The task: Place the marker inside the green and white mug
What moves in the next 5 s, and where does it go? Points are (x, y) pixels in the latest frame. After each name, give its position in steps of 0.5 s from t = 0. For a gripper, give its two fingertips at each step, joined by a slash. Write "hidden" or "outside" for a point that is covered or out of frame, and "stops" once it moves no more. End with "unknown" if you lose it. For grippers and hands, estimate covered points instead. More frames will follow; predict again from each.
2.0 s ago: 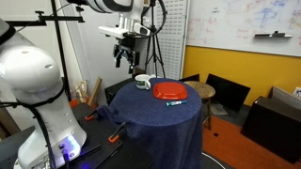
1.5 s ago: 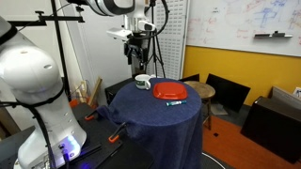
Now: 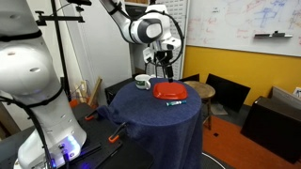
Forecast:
gripper: (171, 82)/(168, 74) (175, 87)/(171, 79) (175, 90)/(171, 82) (175, 95)/(173, 87) (177, 100)/(175, 92) (178, 104)/(176, 96) (178, 105)/(176, 100) (178, 104)/(177, 101) (178, 104)/(177, 102) (179, 104)/(178, 102) (182, 103)/(182, 101)

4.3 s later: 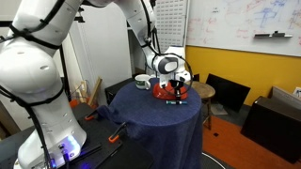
teal and white marker: (177, 102) (179, 102) (182, 99) (182, 94) (181, 86) (176, 79) (172, 74) (167, 72) (163, 71) (160, 69) (158, 69)
gripper: (178, 104)/(178, 102) (181, 104)/(181, 102) (184, 100)/(183, 99) (184, 94)/(183, 93) (183, 86)/(182, 85) (178, 79)/(178, 78) (173, 74)/(172, 73) (167, 72)/(167, 72) (163, 71)/(163, 71) (161, 68)/(161, 68) (159, 68)/(158, 68)

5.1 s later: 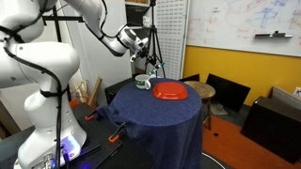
teal and white marker: (157, 69) (155, 69) (153, 70) (151, 71) (150, 72) (148, 72) (146, 75) (145, 79) stops
gripper: (158, 68)/(158, 68) (155, 68)/(155, 68) (154, 69)/(153, 68) (154, 70)/(153, 70) (152, 70)/(151, 70) (150, 71)/(149, 71) (147, 72)/(146, 72) (146, 73)/(144, 73) (148, 71)/(144, 71) (150, 67)/(146, 66) (154, 66)/(151, 64)

